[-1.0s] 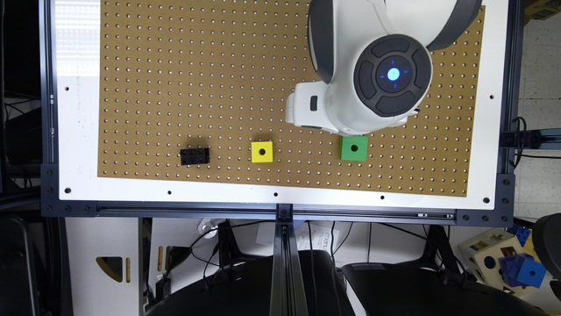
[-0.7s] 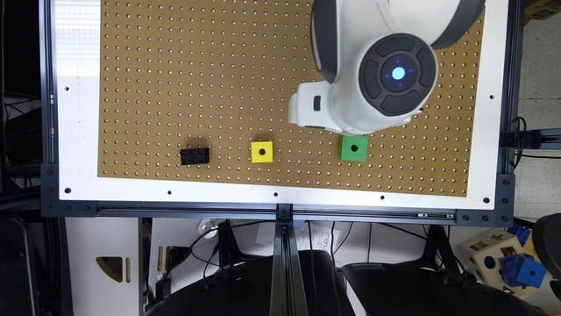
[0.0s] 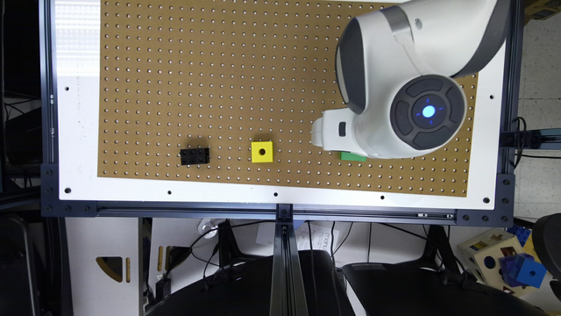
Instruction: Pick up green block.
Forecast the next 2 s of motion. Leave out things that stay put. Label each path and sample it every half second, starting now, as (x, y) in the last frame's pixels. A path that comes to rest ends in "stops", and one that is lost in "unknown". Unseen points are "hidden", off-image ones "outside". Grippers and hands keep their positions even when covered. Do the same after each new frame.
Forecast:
gripper: (355, 139) (354, 141) (354, 148) (357, 152) (357, 152)

